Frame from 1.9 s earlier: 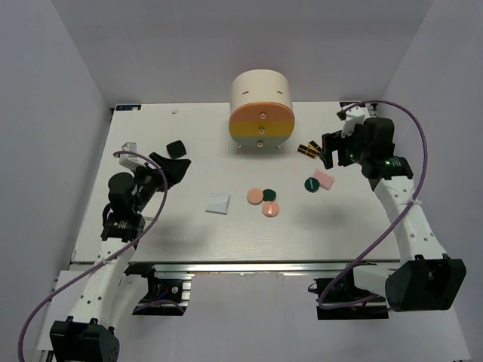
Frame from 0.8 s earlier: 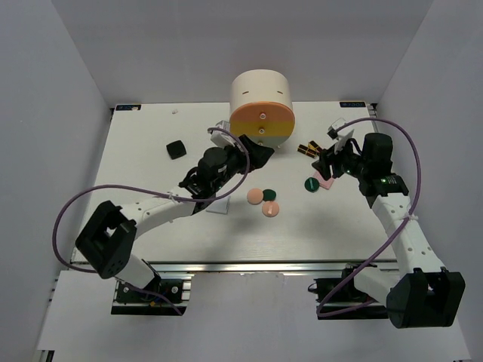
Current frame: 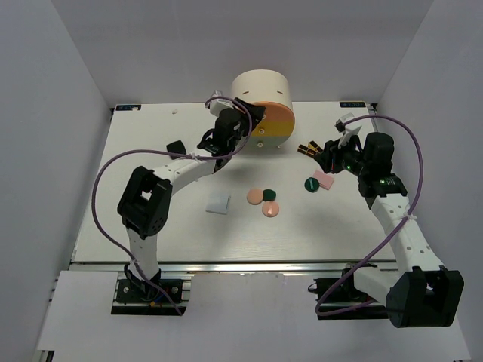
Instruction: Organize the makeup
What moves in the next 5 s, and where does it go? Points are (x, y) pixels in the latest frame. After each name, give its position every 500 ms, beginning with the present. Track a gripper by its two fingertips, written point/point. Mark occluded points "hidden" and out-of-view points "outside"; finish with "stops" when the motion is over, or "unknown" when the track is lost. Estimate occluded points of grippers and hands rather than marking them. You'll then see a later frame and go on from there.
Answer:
orange drawer: (262, 113) (262, 113) (262, 115) (263, 125) stops
pink square palette: (323, 179) (323, 179) (323, 179) (323, 179) (323, 179) (323, 179) (323, 179) (323, 179) (322, 178) (325, 166) (302, 124)
robot's left gripper: (255, 117)/(264, 108) (261, 118)/(266, 112) (260, 119)/(264, 115) (264, 138)/(268, 135) (260, 146)/(271, 134) (247, 156)/(257, 147) (216, 178)/(233, 166) (198, 188)/(216, 175) (192, 192)/(210, 179) (186, 194)/(205, 181) (185, 198)/(206, 185)
robot's right gripper: (314, 155)/(324, 150) (316, 154)/(325, 150) (316, 156)/(325, 151) (313, 159)/(328, 152) (310, 165)/(327, 155) (310, 186)/(321, 181) (313, 180)/(329, 170) (319, 188)/(331, 174) (320, 184)/(328, 172) (328, 180)/(335, 171) (306, 123)/(313, 110)

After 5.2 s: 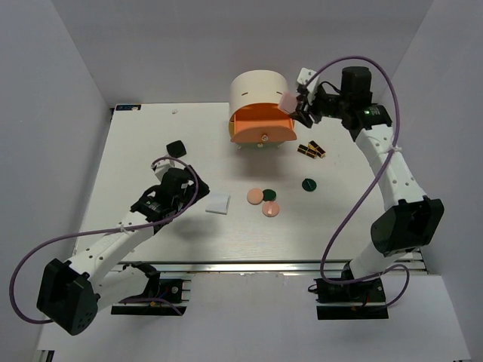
pink square palette: (288, 104) (270, 103) (268, 121) stops
pale blue-white square palette: (218, 204) (218, 204) (218, 204) (218, 204) (218, 204) (219, 203) (220, 197) (237, 153) (263, 95) hidden (248, 124)
robot's left gripper: (187, 199)/(206, 186) (188, 202)/(208, 190) (191, 203)/(211, 190) (195, 207)/(215, 196) (203, 203)/(226, 204) (209, 202)/(231, 207) (210, 197)/(229, 200) (219, 149)/(240, 145) (251, 108)/(273, 104) (249, 113)/(273, 111) (235, 115)/(246, 112)
robot's right gripper: (290, 114)/(296, 99) (271, 112)/(276, 98) (270, 117)/(276, 98) (289, 103)/(306, 83) (303, 135)/(323, 118) (303, 135)/(323, 119) (306, 135)/(326, 119) (318, 130)/(323, 126) (318, 132)/(320, 130) (316, 136)/(323, 131) (313, 139)/(322, 132)

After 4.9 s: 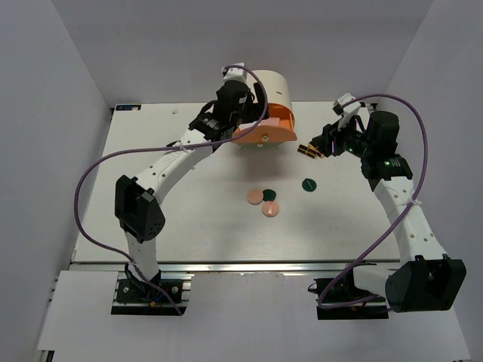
glossy white square palette: hidden (149, 210) (149, 210) (149, 210) (149, 210) (149, 210) (149, 210) (194, 168) (246, 114) (268, 116) (269, 121)
robot's left gripper: (242, 109)/(266, 106) (143, 175)/(161, 157) (138, 216)/(147, 194) (145, 215)/(154, 194) (147, 216)/(155, 195) (148, 221)/(156, 200) (148, 219)/(156, 201) (191, 174)/(203, 158) (240, 109)/(260, 102) (252, 116)/(274, 117) (250, 104)/(276, 105)
robot's right gripper: (313, 138)/(324, 130) (303, 161)/(314, 148) (301, 176)/(315, 160) (301, 177)/(316, 161) (302, 177)/(317, 161) (302, 177)/(317, 162) (302, 177)/(317, 161) (308, 168)/(312, 164) stops

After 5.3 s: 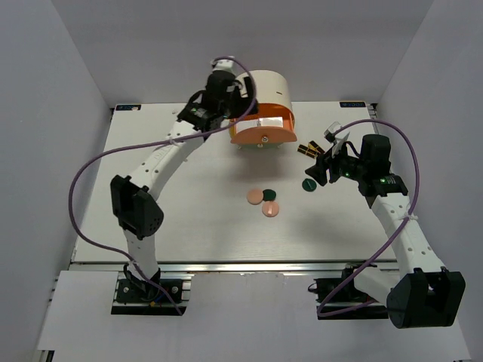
black square compact: hidden (176, 149) (176, 149) (176, 149) (176, 149) (179, 153) (208, 132) (241, 110) (258, 106) (260, 115) (261, 119)
robot's left gripper: (231, 106)/(255, 103) (169, 150)/(189, 139) (167, 155)/(187, 147) (166, 155)/(185, 147) (167, 155)/(184, 147) (170, 157)/(185, 149) (194, 124)/(210, 116) (238, 114)/(254, 107) (250, 109)/(267, 103) (250, 115)/(268, 110) (249, 112)/(272, 107)
robot's right gripper: (306, 170)/(317, 159) (304, 175)/(317, 162) (304, 175)/(318, 163) (304, 175)/(317, 163) (304, 175)/(318, 163) (312, 168)/(313, 166) (322, 162)/(322, 162) stops

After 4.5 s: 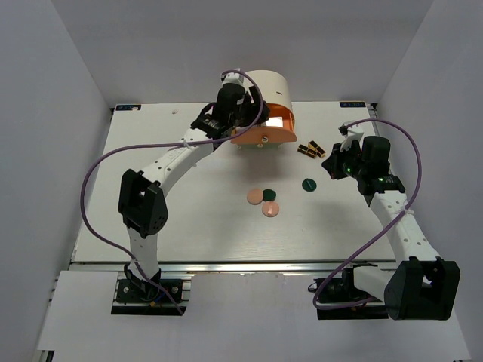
orange drawer: (263, 130) (263, 130) (263, 130) (263, 130) (263, 130) (263, 127) (263, 122) (261, 112) stops
robot's left gripper: (250, 115)/(268, 110) (249, 112)/(272, 107) (242, 102)/(267, 98) (207, 139)/(231, 134) (192, 176)/(213, 167) (193, 185)/(213, 174) (196, 186)/(216, 175) (205, 182)/(223, 171) (219, 168)/(233, 158) (241, 150)/(250, 140) (259, 135)/(263, 127)
robot's right gripper: (323, 163)/(323, 163) (322, 163)/(322, 163) (308, 170)/(313, 166) (287, 168)/(287, 168) (278, 158)/(278, 158) (275, 150)/(275, 150) (270, 134)/(270, 134) (267, 115)/(267, 115) (267, 118)/(267, 118) (296, 136)/(305, 127) (319, 158)/(320, 157)

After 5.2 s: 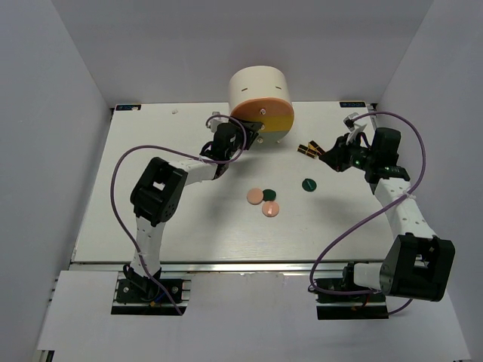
yellow drawer: (262, 124) (262, 124) (262, 125) (258, 131) (259, 138) stops
dark green round puff with ribbon: (309, 185) (309, 185) (309, 185) (309, 185) (309, 185) (309, 185) (309, 185) (309, 184) (310, 183) (304, 170) (285, 136)
robot's left gripper: (257, 133)/(261, 123) (258, 130)/(260, 122) (260, 127)/(262, 123) (258, 134)/(259, 130) (259, 148)/(261, 143) (257, 154)/(260, 146) (252, 158)/(258, 145) (211, 167)/(229, 155) (197, 187)/(217, 177) (200, 191)/(221, 182) (207, 192)/(228, 183)
robot's right gripper: (320, 156)/(321, 155) (319, 158)/(320, 158) (319, 158)/(320, 158) (319, 159)/(321, 159) (319, 161)/(321, 160) (316, 168)/(324, 165) (313, 182)/(321, 179) (309, 186)/(317, 183) (313, 183)/(313, 183) (307, 171)/(307, 171) (280, 127)/(280, 127)

